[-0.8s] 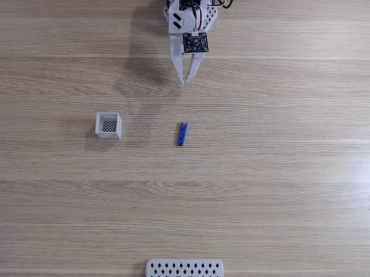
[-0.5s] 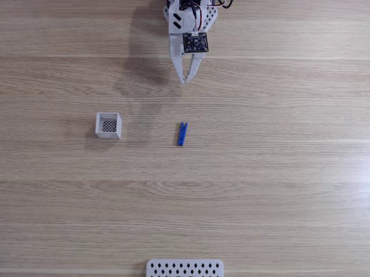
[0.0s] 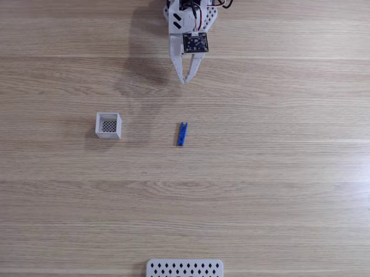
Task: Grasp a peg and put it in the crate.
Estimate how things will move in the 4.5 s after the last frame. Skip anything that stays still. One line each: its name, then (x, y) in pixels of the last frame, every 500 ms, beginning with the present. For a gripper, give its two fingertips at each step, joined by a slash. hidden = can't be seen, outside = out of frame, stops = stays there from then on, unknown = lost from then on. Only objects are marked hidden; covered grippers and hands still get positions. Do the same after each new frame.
blue clothes peg: (182, 134) (182, 134) hidden hidden hidden hidden (149, 161) (123, 144) (98, 126) (97, 124)
gripper: (184, 83)/(184, 83) (184, 76)/(184, 76) (184, 121)/(193, 122) (183, 124)/(194, 128) (179, 127)/(190, 131) (179, 134)/(182, 135) (149, 162)/(153, 163) (85, 128)/(89, 129) (87, 122)/(91, 124) (94, 126)/(97, 128)

